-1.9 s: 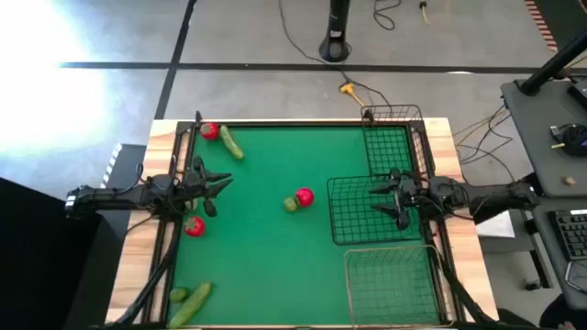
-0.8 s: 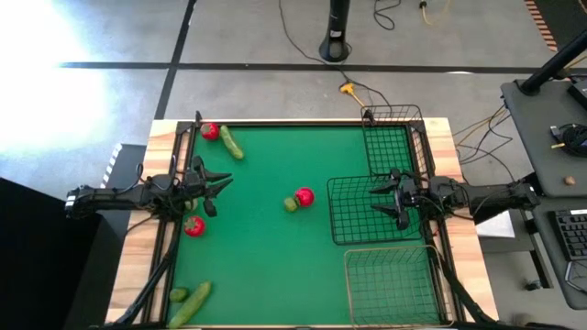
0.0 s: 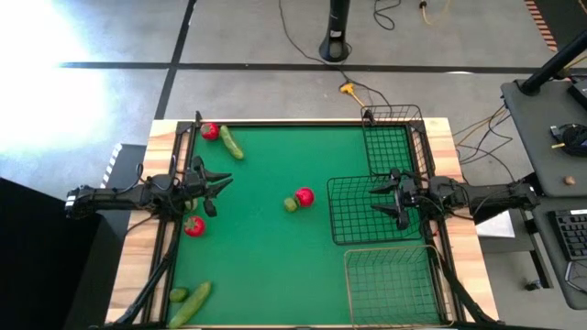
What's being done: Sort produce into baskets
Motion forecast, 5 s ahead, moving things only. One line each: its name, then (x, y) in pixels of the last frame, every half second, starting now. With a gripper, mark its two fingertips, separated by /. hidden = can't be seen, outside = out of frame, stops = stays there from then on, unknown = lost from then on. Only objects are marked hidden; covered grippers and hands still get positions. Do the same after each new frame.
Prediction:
robot's left gripper: (232, 176)/(233, 179) (232, 176)/(233, 179) (230, 172)/(231, 176) (201, 143)/(203, 145) (198, 120)/(200, 121) (212, 106)/(215, 106) (235, 108)/(238, 108) (233, 101)/(236, 100) (240, 127)/(243, 128) (231, 142)/(242, 142) (225, 150)/(240, 144)

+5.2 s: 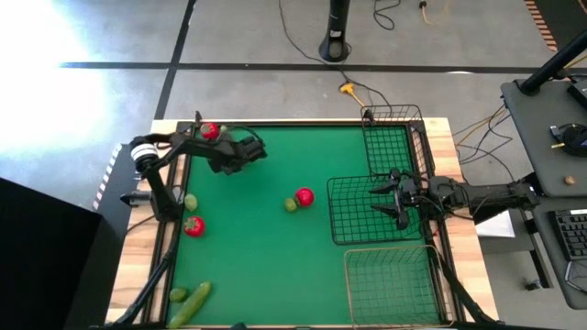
green cucumber: (231, 143) (237, 143) (260, 143) (282, 150) (304, 157) (295, 164) (293, 160) (296, 157) (300, 154) hidden hidden
robot's left gripper: (226, 152)/(240, 145) (231, 153)/(241, 148) (260, 151)/(268, 149) (283, 148)/(292, 149) (299, 168)/(307, 170) (289, 162)/(297, 164) (285, 164)/(293, 166) (297, 162)/(304, 165) (296, 158)/(304, 161) (300, 159)/(308, 163) (293, 162)/(299, 167)

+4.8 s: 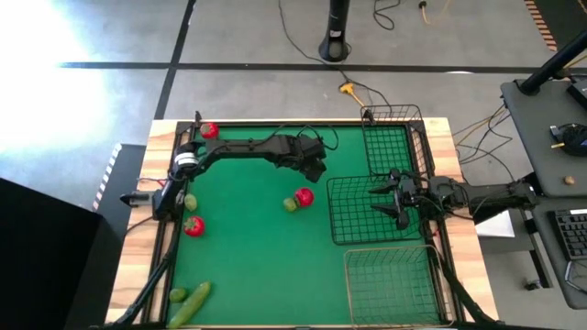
robot's left gripper: (299, 158)/(305, 163) (292, 167)/(299, 172) (289, 166)/(300, 175) (294, 162)/(309, 175) (296, 148)/(312, 163) (289, 153)/(305, 167) (288, 155)/(304, 170) (285, 147)/(301, 163) (268, 143)/(284, 157) (248, 154)/(263, 164) (261, 185)/(273, 197)
robot's right gripper: (369, 207)/(367, 194) (369, 207)/(367, 194) (369, 207)/(367, 194) (369, 207)/(367, 194) (369, 207)/(367, 194) (369, 207)/(367, 194) (369, 207)/(367, 194) (369, 206)/(367, 193) (367, 200)/(366, 187) (339, 200)/(339, 185) (314, 185)/(312, 170)

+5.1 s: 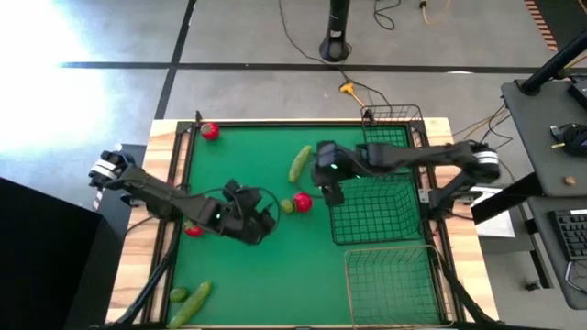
green cucumber: (300, 164) (300, 164) (300, 164) (301, 166) (322, 160) (356, 151) (391, 143) (393, 139) stops
robot's left gripper: (261, 191)/(273, 203) (261, 222)/(272, 236) (259, 225)/(270, 236) (249, 214)/(261, 226) (253, 213)/(266, 225) (253, 212)/(265, 225) (249, 207)/(261, 219) (250, 213)/(262, 225) stops
robot's right gripper: (311, 182)/(309, 168) (300, 173)/(295, 154) (299, 173)/(292, 155) (303, 172)/(296, 155) (299, 165)/(297, 155) (334, 130)/(337, 119) (391, 138)/(402, 134) (385, 141)/(395, 137) (380, 142)/(389, 139) (383, 141)/(392, 137) (393, 143)/(398, 135)

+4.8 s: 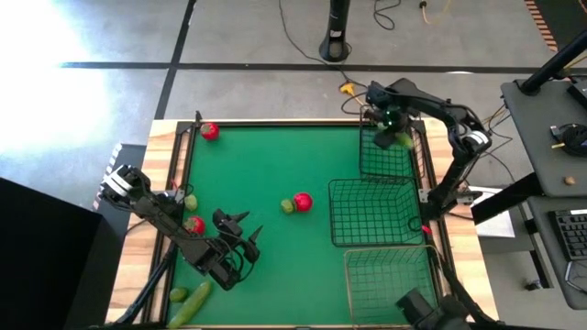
green cucumber: (394, 135) (390, 138) (387, 143) (387, 149) (388, 149) (388, 153) stops
robot's left gripper: (251, 213)/(263, 225) (257, 217)/(268, 230) (248, 209)/(260, 223) (245, 210)/(256, 225) (244, 211)/(255, 226) (244, 209)/(256, 224) (244, 207)/(255, 222) (219, 238)/(228, 254) (200, 281)/(211, 296) (189, 290)/(203, 307) (193, 294)/(203, 306)
robot's right gripper: (393, 140)/(400, 132) (387, 145)/(392, 136) (383, 147)/(391, 134) (385, 156)/(394, 142) (387, 158)/(397, 143) (384, 156)/(395, 143) (386, 151)/(395, 140) (388, 143)/(398, 130) (379, 164)/(382, 149) (376, 193)/(376, 174) (381, 228)/(376, 209)

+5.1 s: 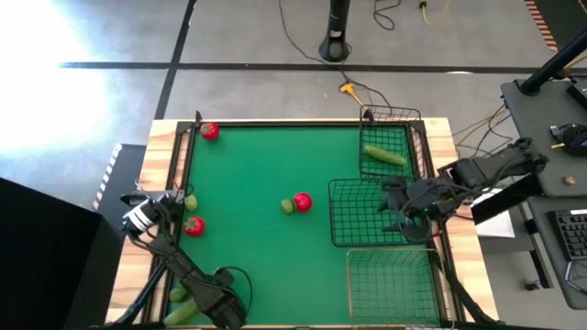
green cucumber: (189, 308) (232, 246) (269, 182) (284, 164) (287, 166) stops
robot's left gripper: (197, 294)/(205, 304) (232, 249)/(237, 258) (288, 159)/(294, 167) (286, 154)/(293, 159) (292, 150)/(303, 159) (261, 147)/(274, 159) (258, 196)/(263, 209) (255, 203)/(260, 214) (259, 197)/(265, 209) (260, 191)/(266, 203) (261, 191)/(267, 203)
robot's right gripper: (383, 231)/(377, 213) (383, 234)/(378, 217) (382, 235)/(378, 219) (380, 235)/(376, 219) (365, 223)/(360, 206) (336, 205)/(332, 189) (294, 178)/(291, 164) (295, 168)/(290, 152) (294, 169)/(289, 153) (298, 171)/(296, 159) (303, 168)/(302, 160)

